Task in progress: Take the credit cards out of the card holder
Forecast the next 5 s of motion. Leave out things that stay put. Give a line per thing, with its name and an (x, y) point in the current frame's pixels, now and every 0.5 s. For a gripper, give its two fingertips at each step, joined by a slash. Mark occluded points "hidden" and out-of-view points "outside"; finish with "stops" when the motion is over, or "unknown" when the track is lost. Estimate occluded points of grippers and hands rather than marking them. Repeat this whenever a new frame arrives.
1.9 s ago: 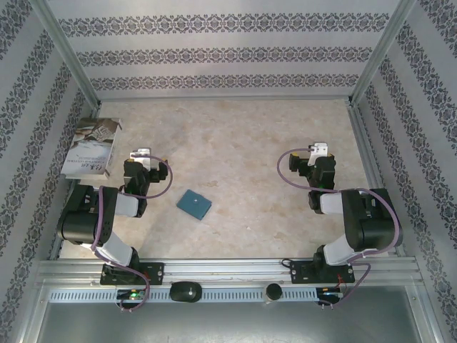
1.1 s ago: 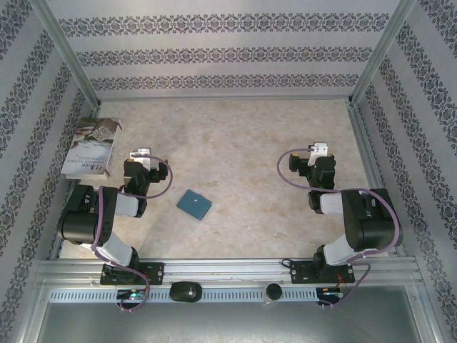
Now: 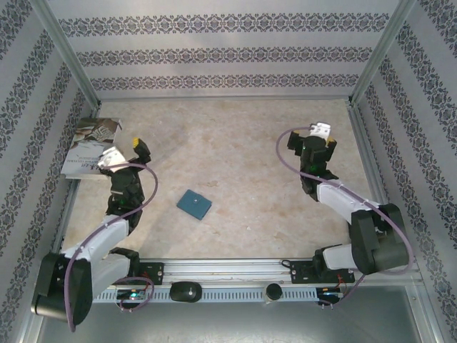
clear acrylic card stand: (161, 141) (161, 141) (161, 141) (161, 142) (170, 145) (201, 153) (206, 159) (205, 159) (206, 156) (212, 156) (213, 155)
robot's left gripper: (109, 153)/(134, 140) (101, 138)/(113, 121) (129, 116)/(145, 107) (150, 122)/(166, 120) (167, 119)/(179, 120) (216, 132)/(225, 134) (191, 107)/(213, 108) (154, 144)/(178, 136) (147, 160)/(160, 153) (166, 149)/(178, 145) (152, 150)/(175, 140)
robot's right gripper: (300, 132)/(325, 139) (284, 131)/(299, 144) (261, 139)/(274, 148) (258, 142)/(272, 150) (258, 142)/(272, 149) (258, 141)/(271, 148) (229, 147)/(244, 148) (220, 180)/(236, 176) (232, 168)/(246, 167) (244, 161)/(257, 161) (235, 162)/(251, 162)

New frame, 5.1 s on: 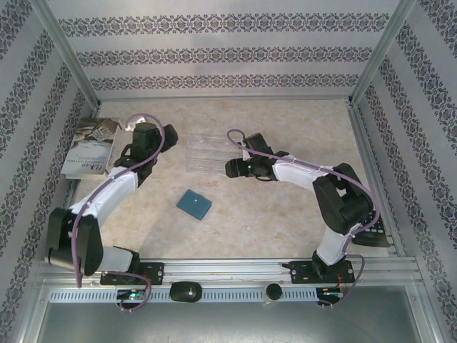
teal card holder: (194, 204) (194, 204) (194, 204) (194, 204) (193, 205) (197, 198) (203, 180) (197, 168) (192, 156) (191, 153) (195, 160)
robot's left gripper: (146, 143)/(168, 131) (147, 142)/(159, 127) (155, 141)/(165, 127) (158, 165)/(173, 153) (154, 174)/(171, 162) (158, 178)/(174, 167) (177, 179)/(187, 171) (183, 157)/(185, 153) (184, 150)/(185, 148) (188, 150)/(188, 150) (194, 155)/(195, 155)
robot's right gripper: (230, 169)/(246, 168) (234, 164)/(249, 164) (236, 160)/(252, 160) (204, 189)/(214, 184) (204, 207)/(209, 203) (207, 203)/(207, 203) (211, 179)/(211, 179) (205, 163)/(205, 163) (201, 160)/(201, 160) (205, 162)/(207, 162) (208, 161)/(217, 157)

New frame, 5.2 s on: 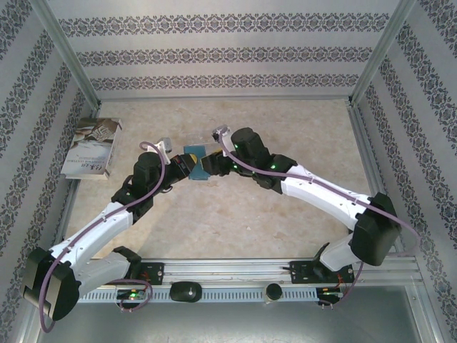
teal card holder: (196, 162) (196, 165) (197, 165) (203, 171) (211, 179) (216, 190) (216, 187) (219, 193) (226, 191) stops
robot's left gripper: (193, 159)/(194, 158) (193, 161)/(194, 161) (194, 162)/(195, 161) (196, 163)/(197, 162) (208, 175)/(208, 175) (210, 190)/(218, 185) (202, 189)/(213, 184) (204, 191)/(214, 186) (203, 187)/(214, 184) (205, 188)/(213, 188) (204, 190)/(208, 191)
robot's right gripper: (203, 161)/(213, 156) (197, 168)/(206, 163) (198, 168)/(207, 164) (207, 159)/(207, 159) (225, 173)/(225, 173) (229, 183)/(229, 183) (220, 176)/(220, 176) (221, 175)/(221, 175) (261, 195)/(261, 195) (259, 191)/(259, 191) (259, 190)/(259, 190)

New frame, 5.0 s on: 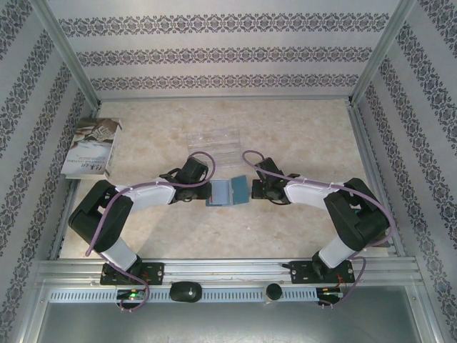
robot's right gripper: (259, 190)/(259, 190) (259, 189)/(259, 189) (258, 188)/(259, 188) (240, 175)/(256, 171) (220, 203)/(233, 192) (219, 200)/(229, 192) (225, 193)/(227, 191) (224, 191)/(225, 191) (224, 191)/(224, 191) (224, 191)/(224, 191) (219, 191)/(225, 191)

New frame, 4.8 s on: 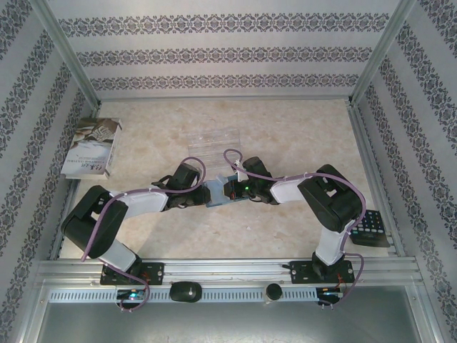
robot's left gripper: (202, 197)/(208, 197) (202, 197)/(209, 197) (194, 186)/(203, 185) (177, 182)/(188, 179) (174, 185)/(186, 182) (184, 190)/(194, 188) (204, 190)/(213, 189) (207, 189)/(216, 189) (210, 188)/(218, 188) stops
robot's right gripper: (224, 191)/(224, 191) (212, 194)/(226, 190) (214, 198)/(225, 191) (212, 201)/(221, 193) (212, 199)/(216, 195) (215, 191)/(215, 191) (219, 189)/(219, 189) (221, 187)/(222, 187) (246, 185)/(252, 185) (223, 178)/(226, 178) (247, 195)/(251, 195)

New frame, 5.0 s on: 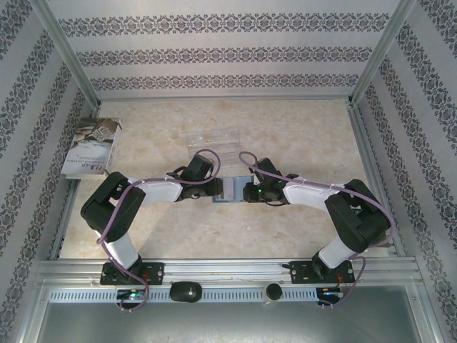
robot's left gripper: (212, 189)/(220, 188) (209, 190)/(220, 189) (184, 181)/(199, 178) (180, 186)/(196, 184) (186, 189)/(200, 188) (200, 186)/(209, 185) (202, 188)/(211, 186) (204, 188)/(213, 186) (204, 188)/(213, 187) (204, 188)/(213, 187) (208, 188)/(218, 187)
robot's right gripper: (246, 195)/(250, 195) (258, 183)/(265, 183) (218, 188)/(226, 184) (220, 192)/(227, 188) (222, 188)/(222, 188) (220, 187)/(220, 187) (221, 186)/(221, 186) (223, 185)/(223, 185) (242, 182)/(246, 183) (216, 176)/(222, 175) (252, 179)/(258, 180)

